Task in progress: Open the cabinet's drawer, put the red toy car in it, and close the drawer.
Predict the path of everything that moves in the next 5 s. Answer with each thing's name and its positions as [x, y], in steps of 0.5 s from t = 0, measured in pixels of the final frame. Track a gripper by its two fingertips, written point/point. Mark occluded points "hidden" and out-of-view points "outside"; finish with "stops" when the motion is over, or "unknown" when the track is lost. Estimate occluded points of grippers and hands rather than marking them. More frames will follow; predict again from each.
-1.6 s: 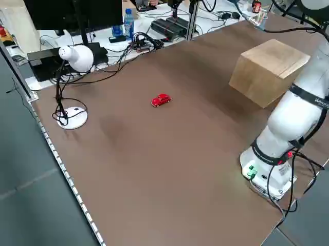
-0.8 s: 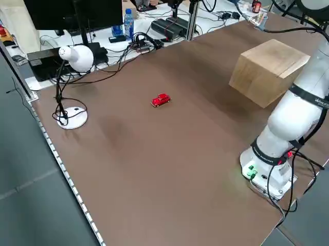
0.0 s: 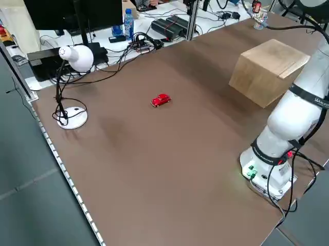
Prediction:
black robot gripper: [189, 14]/[204, 11] [207, 23]/[219, 19] [226, 31]/[233, 28] [237, 38]/[243, 35] [239, 44]/[247, 40] [241, 49]/[250, 44] [243, 52]/[252, 47] stops

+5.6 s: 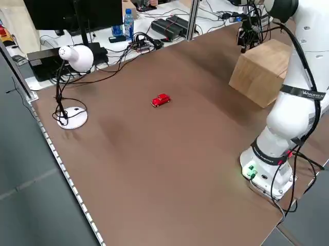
wooden drawer: hidden hidden hidden hidden hidden hidden [259, 57] [255, 56] [254, 55] [252, 55] [251, 54]
black robot gripper: [243, 52]/[251, 49] [243, 52]/[251, 49] [243, 52]/[251, 49] [243, 51]/[251, 49] [243, 50]/[250, 49] [242, 49]/[248, 47] [241, 50]/[246, 47] [241, 52]/[244, 50] stops

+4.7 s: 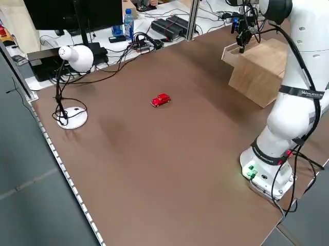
red toy car: [161, 100] [161, 100] [161, 100] [161, 100] [161, 100] [161, 100] [161, 100] [161, 100] [167, 88] [176, 67] [201, 57]
black robot gripper: [241, 52]/[244, 50] [241, 52]/[244, 50] [241, 52]/[243, 50] [225, 51]/[228, 48] [199, 49]/[202, 45] [183, 58]/[187, 56] [174, 74]/[178, 76] [164, 91]/[169, 96] [165, 85]/[171, 91] [174, 64]/[179, 69] [198, 55]/[203, 59]

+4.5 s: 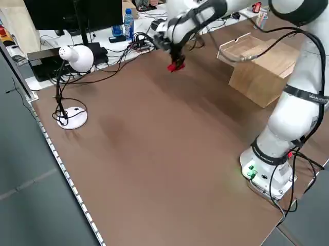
red toy car: [176, 67] [201, 57] [225, 48] [244, 42] [241, 46] [238, 51] stops
black robot gripper: [174, 64]/[179, 69] [198, 55]/[203, 59] [222, 46]/[228, 49] [241, 39]/[248, 42] [239, 37]/[246, 42] [236, 35]/[245, 42] [231, 31]/[239, 37] [224, 24]/[229, 30] [217, 21]/[219, 24] [215, 25]/[218, 24] [226, 28]/[229, 28]

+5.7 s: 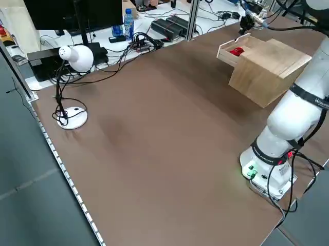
wooden drawer: [247, 53] [248, 53] [249, 53] [252, 54] [259, 56] [265, 59] hidden hidden hidden hidden hidden
black robot gripper: [240, 33]/[243, 34] [242, 34]/[245, 35] [244, 35]/[247, 36] [247, 36]/[250, 37] [252, 38]/[255, 39] [257, 39]/[261, 41] [259, 40]/[263, 42] [241, 34]/[247, 34] [194, 20]/[208, 16] [176, 14]/[192, 8] [176, 13]/[192, 8]

